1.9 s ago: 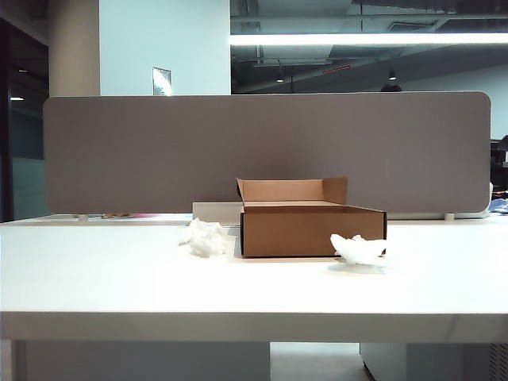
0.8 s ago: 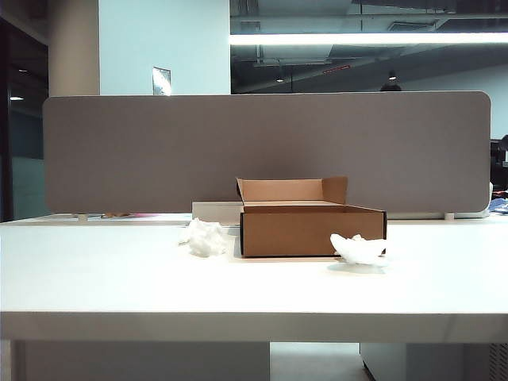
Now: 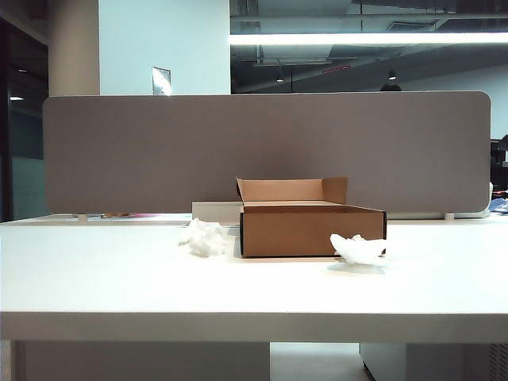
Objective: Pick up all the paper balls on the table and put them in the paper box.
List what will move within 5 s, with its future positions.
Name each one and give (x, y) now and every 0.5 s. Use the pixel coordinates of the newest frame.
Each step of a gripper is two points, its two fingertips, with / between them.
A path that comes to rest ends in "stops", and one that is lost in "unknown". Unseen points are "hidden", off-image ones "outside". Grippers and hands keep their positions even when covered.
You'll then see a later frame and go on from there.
white crumpled paper ball: (360, 250) (360, 250) (360, 250) (360, 250) (361, 250) (362, 249) (359, 250) (359, 251) (352, 240) (336, 197) (327, 166)
robot's left gripper: outside outside (45, 137)/(46, 136) (134, 178)/(136, 177) (167, 188)/(169, 188) (174, 220)/(203, 208) (183, 244)/(213, 236) (196, 237)/(212, 233) (204, 230)/(205, 230) (184, 229)/(218, 220) (202, 248)/(204, 248)
robot's right gripper: outside (467, 126)/(468, 126) (446, 170)/(447, 170) (422, 209)/(423, 210) (385, 216)/(401, 223) (364, 231)/(395, 244) (367, 232)/(399, 244) (362, 255)/(381, 262) (364, 254)/(364, 254) (349, 198)/(350, 198) (344, 157)/(344, 157)

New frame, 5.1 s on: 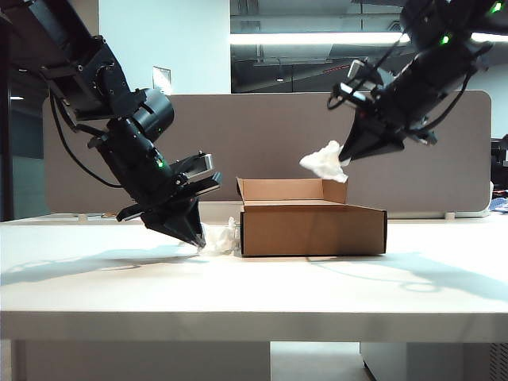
white crumpled paper ball: (325, 162) (325, 208) (325, 226) stops
white crumpled paper ball: (217, 240) (240, 181) (260, 193) (271, 230) stops
small white paper ball: (195, 232) (195, 232) (195, 232) (195, 232) (195, 232) (195, 232) (192, 221) (222, 181) (284, 146) hidden hidden
robot's left gripper: (202, 247)/(204, 247) (210, 186)/(211, 186) (263, 178)/(274, 175) (229, 175)/(267, 172) (181, 206)/(218, 204) (169, 223)/(210, 223) (187, 235)/(189, 235) (200, 152)/(201, 152) (289, 143)/(290, 143) (277, 174)/(317, 162) (275, 133)/(276, 133)
robot's right gripper: (342, 159)/(342, 159) (322, 150)/(359, 164) (350, 102)/(366, 108) (353, 102)/(369, 108) (355, 110)/(371, 116) (359, 122)/(376, 129) (359, 122)/(376, 129) (360, 123)/(377, 130) (360, 124)/(377, 130) (375, 124)/(377, 124) (482, 62)/(483, 62)

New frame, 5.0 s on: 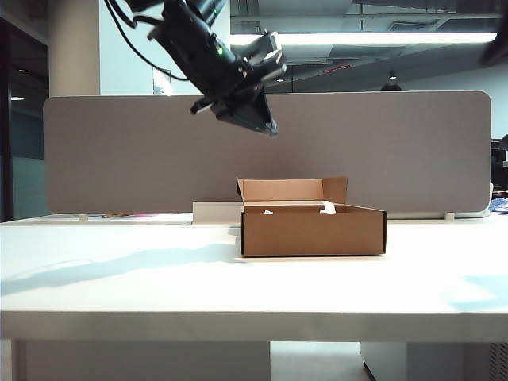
robot's left gripper: (275, 131)/(276, 131) (267, 104)/(268, 104) (235, 77)/(236, 77) (190, 40)/(191, 39) (123, 13)/(125, 12) (25, 6)/(27, 5) outside outside outside outside outside
robot's right gripper: (490, 60)/(491, 60) outside outside outside outside outside stops

